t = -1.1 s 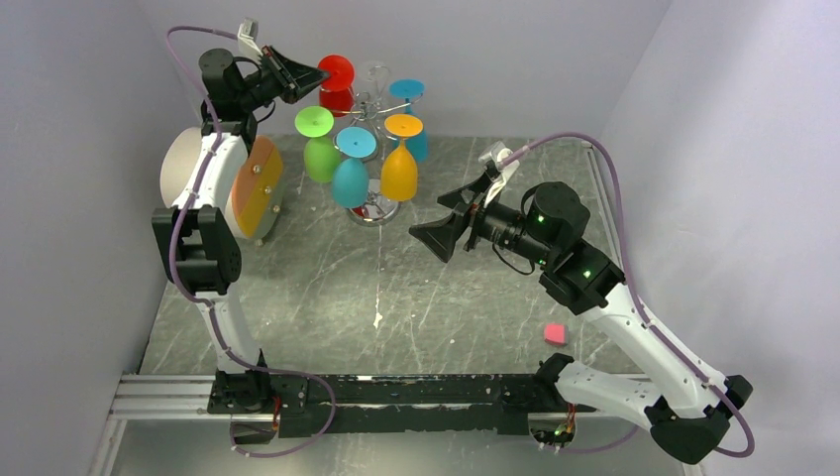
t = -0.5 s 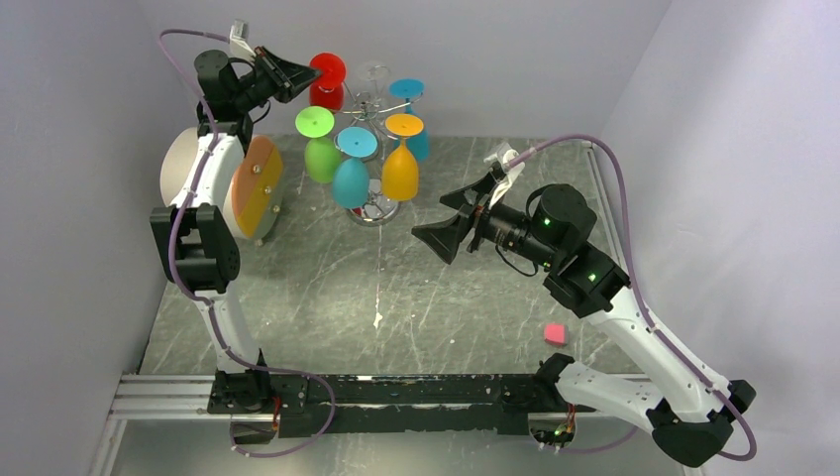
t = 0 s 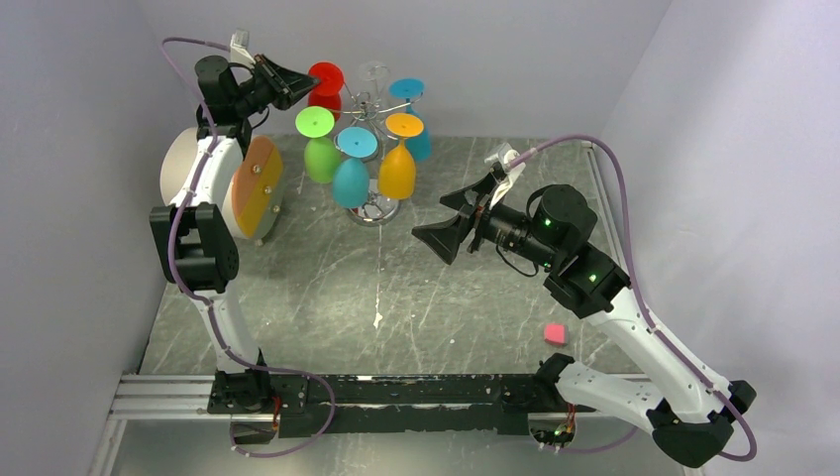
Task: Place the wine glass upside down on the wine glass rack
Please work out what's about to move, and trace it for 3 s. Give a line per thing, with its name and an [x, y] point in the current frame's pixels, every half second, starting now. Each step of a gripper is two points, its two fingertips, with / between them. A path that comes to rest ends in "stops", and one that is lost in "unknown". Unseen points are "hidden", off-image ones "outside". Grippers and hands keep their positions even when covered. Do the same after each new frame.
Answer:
robot's left gripper: [321, 81]/[321, 81] [319, 85]/[320, 82] [308, 88]/[313, 81] [265, 86]/[291, 72] [254, 147]/[288, 144] [285, 206]/[312, 212] [297, 219]/[320, 227]
robot's right gripper: [413, 228]/[440, 198] [413, 229]/[439, 200] [412, 231]/[438, 203] [415, 221]/[448, 201] [439, 195]/[478, 194] [444, 207]/[483, 207] [453, 206]/[491, 208]

